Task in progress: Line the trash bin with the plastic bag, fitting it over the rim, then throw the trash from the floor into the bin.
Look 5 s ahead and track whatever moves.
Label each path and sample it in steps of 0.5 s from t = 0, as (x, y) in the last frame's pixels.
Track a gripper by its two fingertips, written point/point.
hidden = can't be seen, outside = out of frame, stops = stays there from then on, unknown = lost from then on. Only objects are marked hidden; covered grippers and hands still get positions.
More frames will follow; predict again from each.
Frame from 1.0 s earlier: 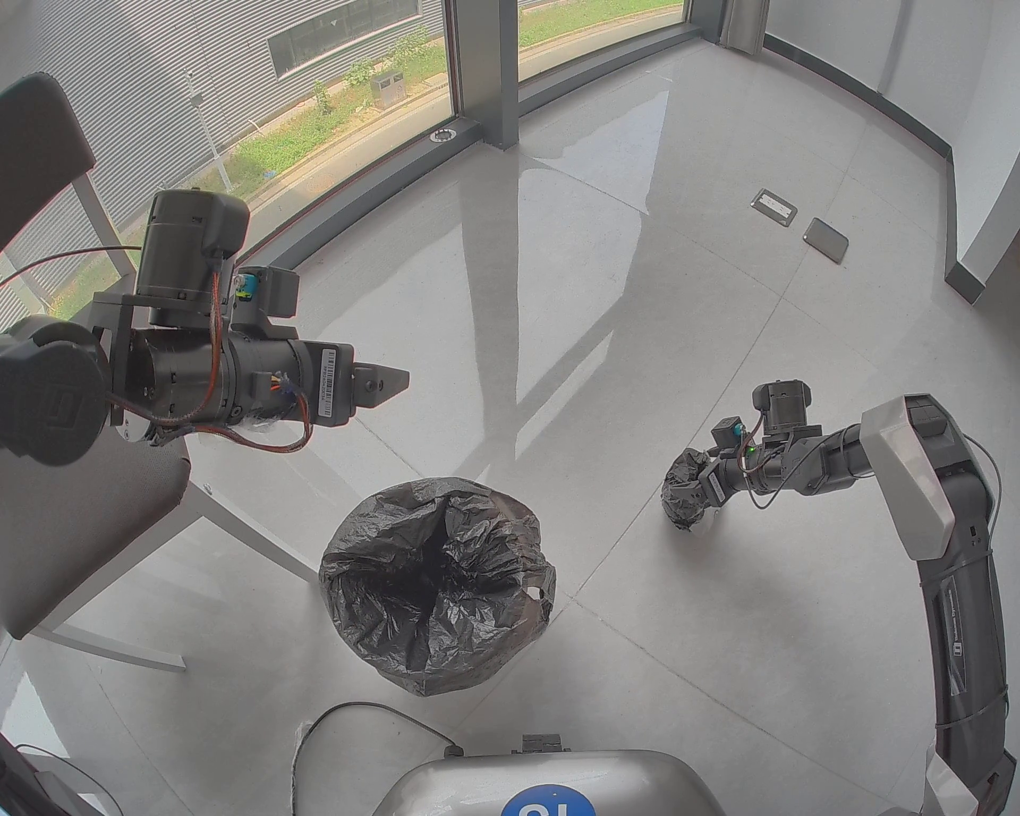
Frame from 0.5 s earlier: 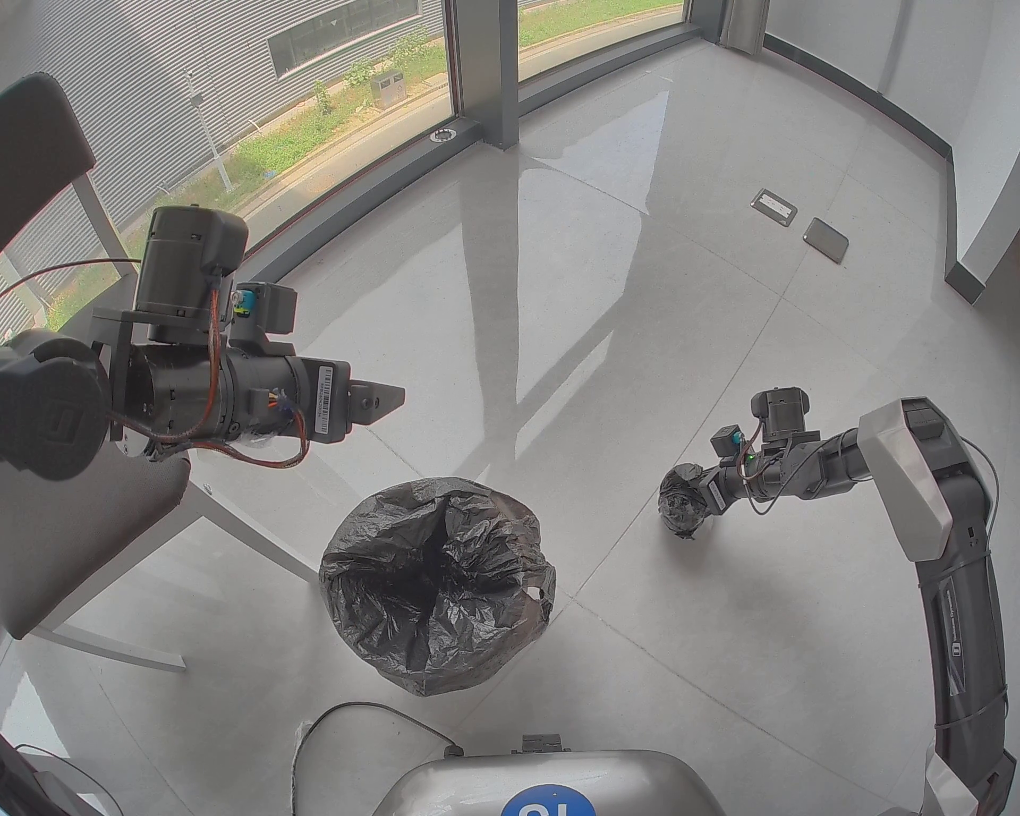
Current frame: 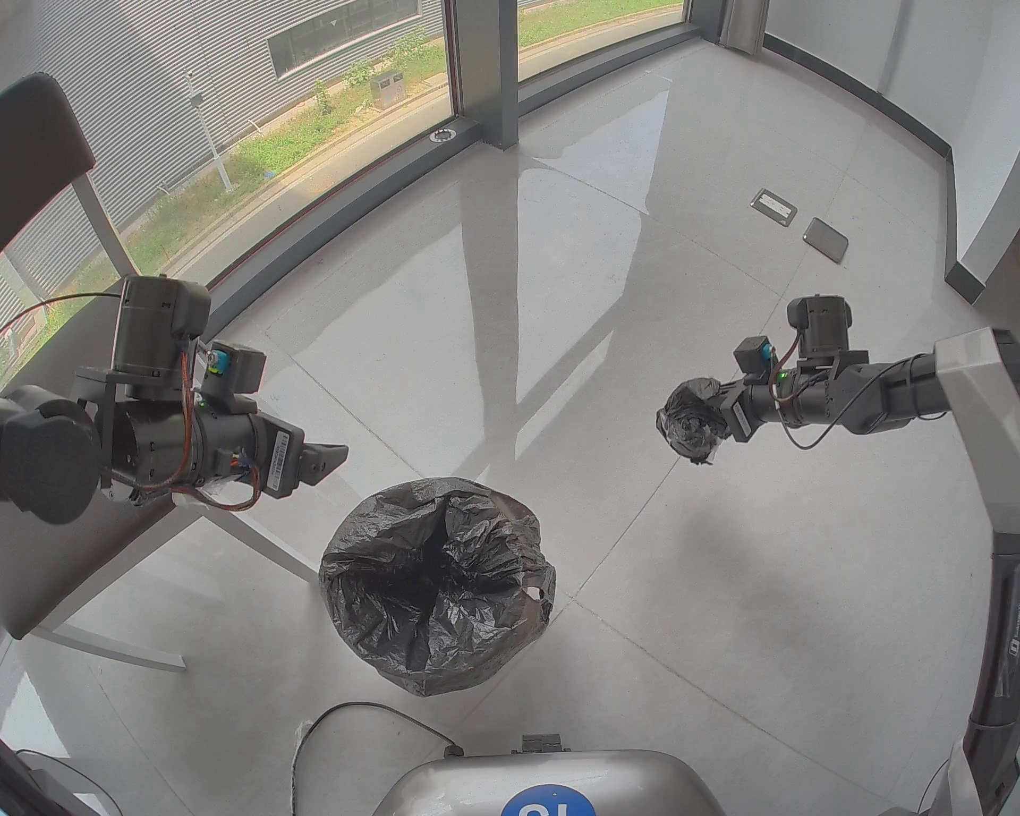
crumpled black plastic wad: (692, 421) (593, 442) (488, 528) (450, 566) (437, 581) (437, 585) (438, 588) (435, 592) (430, 596) stops
robot's left gripper: (260, 415)/(342, 453) (216, 482)/(291, 529) (178, 510)/(252, 555) (164, 513)/(238, 558) (155, 498)/(230, 544) (131, 488)/(207, 531) (125, 491)/(201, 534) (120, 493)/(196, 536) (124, 495)/(200, 536) (145, 517)/(229, 545) (56, 570)/(137, 613)
robot's right gripper: (702, 396)/(704, 394) (612, 401)/(614, 398) (485, 499)/(487, 493) (451, 556)/(453, 551) (429, 556)/(430, 552) (432, 564)/(435, 555) (442, 593)/(472, 523) (428, 549)/(470, 490) (521, 512)/(569, 446) (792, 468)/(858, 420) (998, 552)/outside

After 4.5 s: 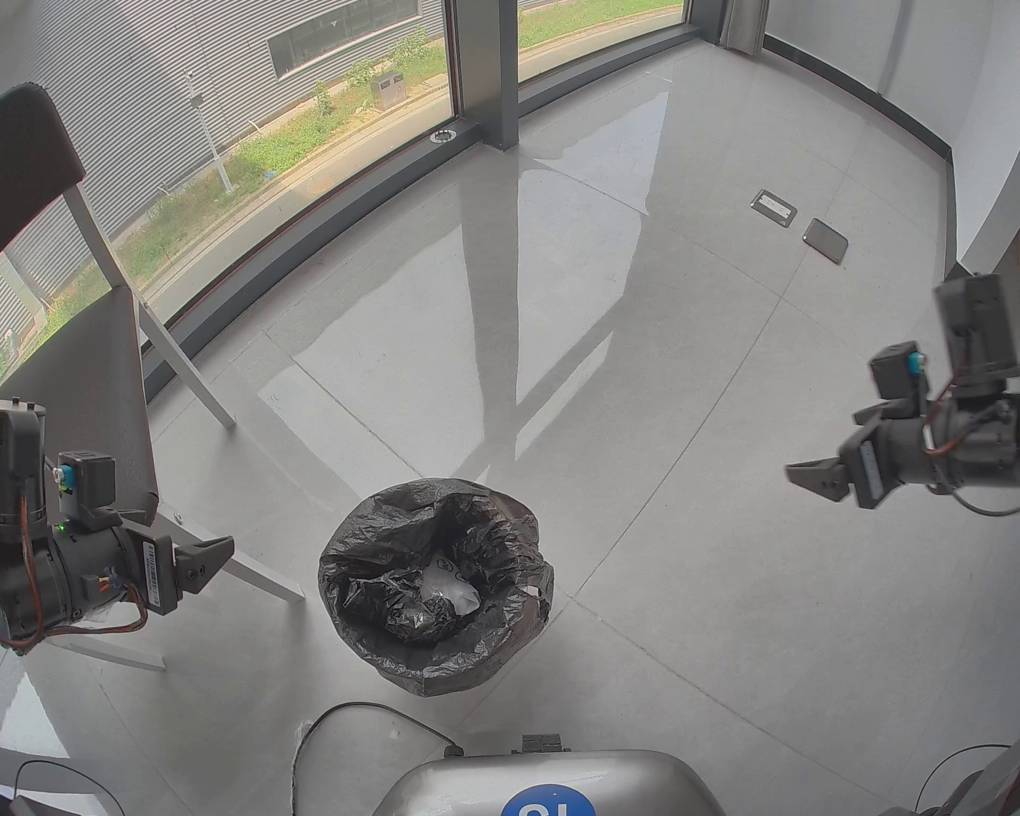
robot's left gripper: (145, 517)/(229, 545) (56, 570)/(137, 613) outside/(42, 738) outside/(47, 776) (15, 681)/(90, 727) (57, 689)/(135, 736) stops
robot's right gripper: (792, 468)/(858, 420) (998, 552)/outside outside (980, 655)/outside (971, 665)/outside (969, 667)/outside (966, 670)/outside (963, 674)/outside (954, 683)/(1013, 633) (962, 676)/(1019, 634) (979, 667)/(1019, 639)

